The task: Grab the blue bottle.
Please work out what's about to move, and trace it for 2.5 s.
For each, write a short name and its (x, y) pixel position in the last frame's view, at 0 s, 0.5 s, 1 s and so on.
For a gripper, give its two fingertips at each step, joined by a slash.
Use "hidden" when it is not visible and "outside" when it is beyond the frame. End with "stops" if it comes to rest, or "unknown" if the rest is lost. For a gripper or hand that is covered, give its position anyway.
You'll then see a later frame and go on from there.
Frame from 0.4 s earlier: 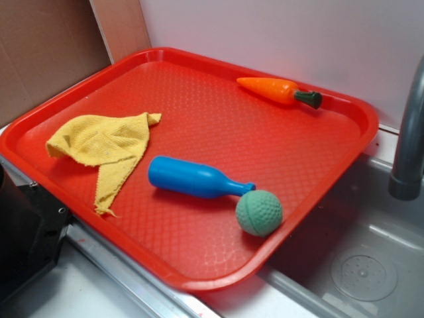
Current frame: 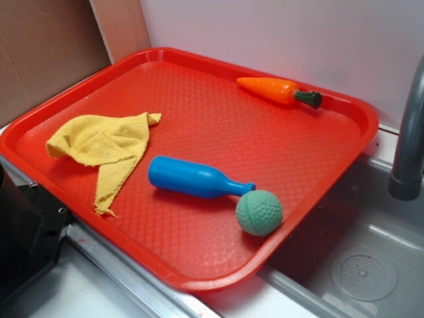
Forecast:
blue plastic bottle: (195, 179) (195, 179) (195, 179) (195, 179) (195, 179) (202, 172)
robot's right gripper: outside outside/(34, 15) (102, 38)/(93, 74) (173, 93)/(152, 132) (206, 155)/(176, 190) (216, 177)/(191, 210)

